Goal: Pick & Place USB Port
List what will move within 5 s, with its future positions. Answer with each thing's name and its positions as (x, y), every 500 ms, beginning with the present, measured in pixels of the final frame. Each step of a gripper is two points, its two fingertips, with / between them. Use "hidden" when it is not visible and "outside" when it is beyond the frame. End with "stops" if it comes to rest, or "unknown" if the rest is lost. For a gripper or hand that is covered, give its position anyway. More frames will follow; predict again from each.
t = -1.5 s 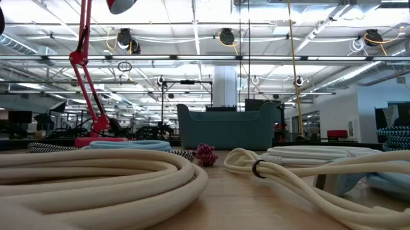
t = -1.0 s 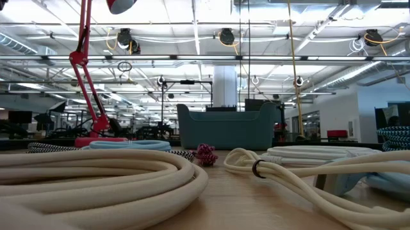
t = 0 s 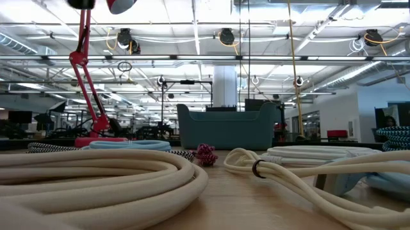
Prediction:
white coiled cable: (320, 157) (320, 157) (320, 157) (320, 157) (320, 157) (320, 157) (321, 157) (321, 155) (320, 153) (278, 109) (236, 64)
robot's left gripper: outside outside outside outside outside outside outside (148, 0)/outside (147, 19)/(149, 4) (129, 55)/(136, 47) (136, 48)/(143, 39)
robot's right gripper: outside outside (251, 0)/(249, 15) (305, 95)/(299, 98) (319, 138)/(312, 137) (318, 151)/(312, 149) (327, 166)/(323, 164) (324, 165)/(323, 165) (310, 153)/(311, 153) (262, 84)/(263, 85) (243, 56)/(244, 56)

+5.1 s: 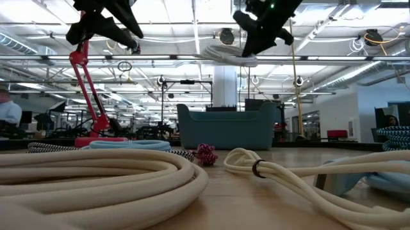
white coiled cable: (227, 56) (224, 75) (212, 99) (214, 108) (216, 115) (215, 121) hidden hidden hidden hidden hidden
robot's left gripper: (137, 45)/(144, 36) (135, 42)/(142, 32) (129, 38)/(136, 28) (126, 37)/(133, 26) (126, 37)/(133, 26) (121, 38)/(128, 27) (120, 40)/(127, 29) (125, 36)/(131, 25) (144, 28)/(149, 17) (158, 15)/outside (204, 13)/outside
robot's right gripper: (244, 59)/(246, 60) (241, 78)/(242, 78) (229, 104)/(231, 104) (231, 106)/(232, 106) (231, 109)/(232, 109) (229, 122)/(230, 121) (225, 121)/(232, 119) (212, 76)/(219, 78) (219, 31)/(221, 40) (267, 16)/(263, 31) (335, 44)/(330, 58)

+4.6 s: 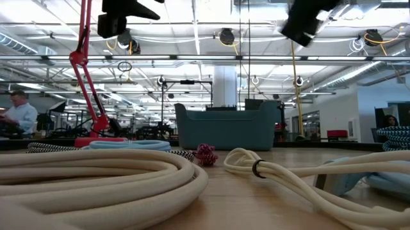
cream cable with black tie: (307, 181) (307, 181) (307, 181) (307, 181) (307, 181) (307, 181) (307, 181) (307, 181) (307, 181) (308, 185) (309, 190)
robot's left gripper: (160, 13)/outside (213, 22)/(218, 2) (237, 51)/(249, 39) (223, 69)/(238, 60) (219, 68)/(235, 60) (217, 113)/(235, 106) (198, 123)/(216, 119) (199, 147)/(217, 144) (195, 151)/(214, 148) (203, 136)/(220, 132) (209, 99)/(225, 93)
robot's right gripper: (288, 24)/(283, 39) (340, 39)/(334, 52) (353, 8)/(345, 22) (369, 34)/(360, 44) (366, 34)/(358, 44) (366, 33)/(357, 43) (365, 32)/(357, 42) (364, 30)/(355, 40) (364, 30)/(355, 40) (363, 33)/(355, 43) (344, 54)/(337, 64)

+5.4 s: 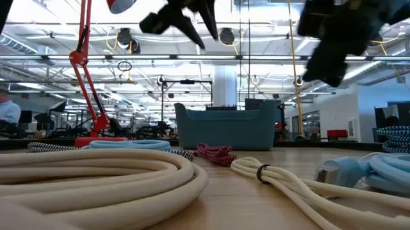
pink braided cable: (215, 155) (215, 155) (215, 155) (215, 154) (219, 154) (228, 153) hidden hidden hidden hidden hidden
robot's left gripper: (204, 43)/(215, 34) (155, 19)/(160, 12) (137, 2)/outside outside outside outside outside outside outside outside outside
robot's right gripper: (300, 73)/(298, 82) (225, 86)/(231, 93) (224, 124)/(230, 127) (212, 150)/(219, 154) (210, 156)/(217, 159) (221, 180)/(226, 181) (190, 128)/(192, 129) (202, 8)/(203, 10) outside outside outside

